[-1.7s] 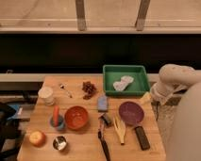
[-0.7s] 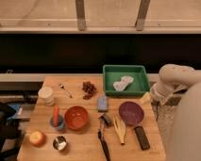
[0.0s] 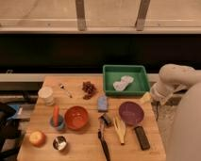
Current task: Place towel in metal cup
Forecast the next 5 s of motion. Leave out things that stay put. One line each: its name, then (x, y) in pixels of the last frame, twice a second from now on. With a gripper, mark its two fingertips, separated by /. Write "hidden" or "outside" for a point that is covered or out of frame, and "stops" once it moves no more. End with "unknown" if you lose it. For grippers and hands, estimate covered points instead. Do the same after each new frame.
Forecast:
robot's right gripper: (142, 103)/(162, 103) (138, 97)/(156, 95) (124, 88)/(140, 85) (120, 82)/(137, 78) (122, 83)/(139, 81) (121, 82)/(137, 81) (119, 85)/(133, 85) (118, 84)/(131, 85) (116, 85)/(129, 85) (120, 86)/(125, 86) (123, 85)/(124, 85)

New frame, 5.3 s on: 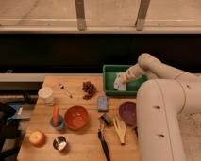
white towel: (121, 82) (120, 76) (111, 82) (106, 87) (105, 87) (97, 97) (84, 112) (72, 120) (68, 124) (63, 130) (59, 136)
robot's right gripper: (124, 81)/(124, 81) (123, 74)/(124, 74) (114, 80)/(115, 80) (108, 85)/(109, 85) (108, 85)/(109, 85) (101, 94)/(102, 94) (87, 109)/(88, 109) (73, 120)/(74, 119) (74, 119)/(75, 118) (68, 124)/(68, 123) (60, 133)/(61, 132)

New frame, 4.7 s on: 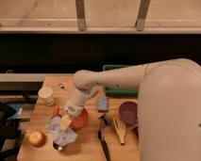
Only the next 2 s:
white towel: (61, 132) (58, 139) (55, 145) (58, 143) (60, 142)
robot's right gripper: (64, 128)/(65, 127) (57, 136)/(58, 135) (55, 144)/(59, 139) (55, 144)/(63, 132) (57, 141)/(66, 129)

